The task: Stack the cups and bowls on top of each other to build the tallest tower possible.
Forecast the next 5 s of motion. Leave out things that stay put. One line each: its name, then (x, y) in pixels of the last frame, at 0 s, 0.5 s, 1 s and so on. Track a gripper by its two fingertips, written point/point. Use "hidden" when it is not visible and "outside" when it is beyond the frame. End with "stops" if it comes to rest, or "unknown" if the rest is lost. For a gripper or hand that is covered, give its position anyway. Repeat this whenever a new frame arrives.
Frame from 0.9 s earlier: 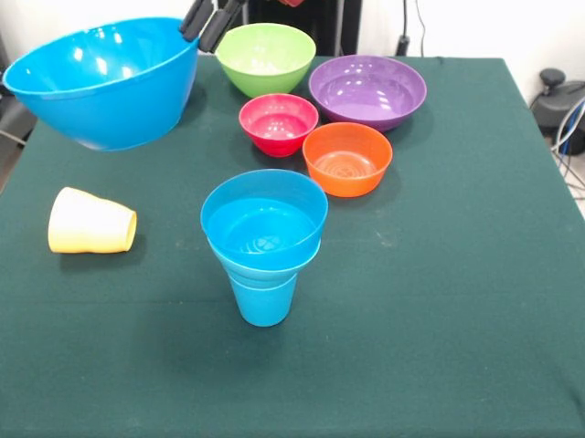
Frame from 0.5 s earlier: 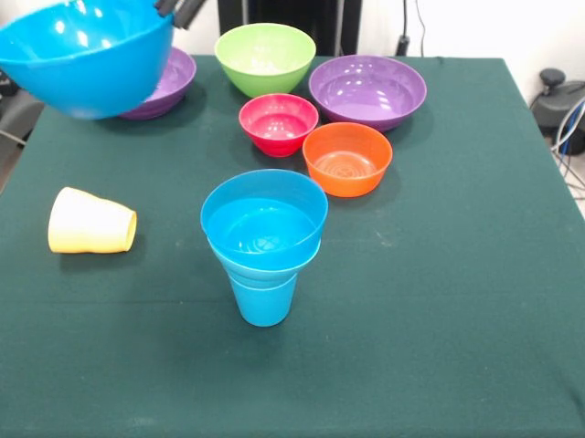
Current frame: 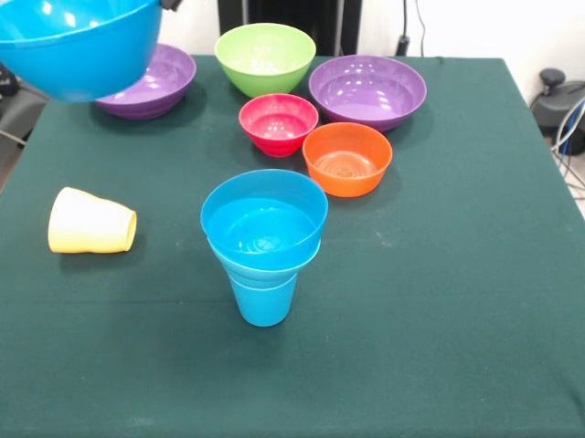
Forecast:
large blue bowl: (69, 33) (127, 49) (157, 59) (159, 73) (161, 86) (169, 91) (173, 87) (174, 85) (177, 88) (190, 96) (212, 111)
gripper: (166, 3)/(166, 3) (213, 8)/(213, 8) (249, 23)/(249, 23) (253, 46)/(253, 46) (251, 61)/(251, 61) (260, 65)/(260, 65) (278, 63)/(278, 63) (276, 59)/(276, 59) (284, 62)/(284, 62) (292, 65)/(292, 65) (313, 85)/(313, 85)

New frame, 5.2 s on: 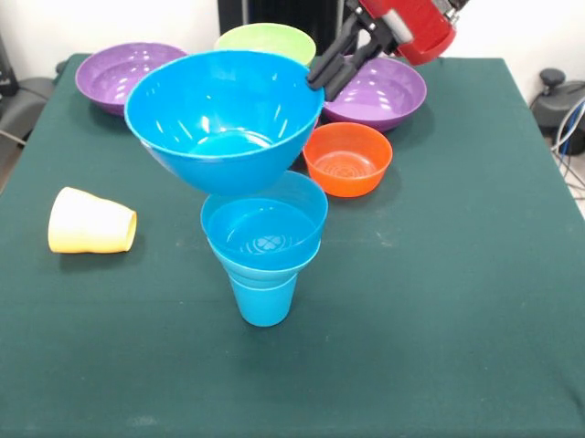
large blue bowl: (225, 120) (236, 131) (239, 135) (234, 132) (231, 132) (230, 134) (234, 138) (239, 141) (239, 143) (239, 148) (240, 154)
gripper: (325, 95)/(325, 95) (338, 110)/(338, 110) (338, 112)/(338, 112) (334, 110)/(334, 110) (328, 107)/(328, 107) (328, 111)/(328, 111) (336, 116)/(336, 116) (337, 116)/(337, 116) (337, 117)/(337, 117) (334, 126)/(334, 126) (333, 135)/(333, 135)

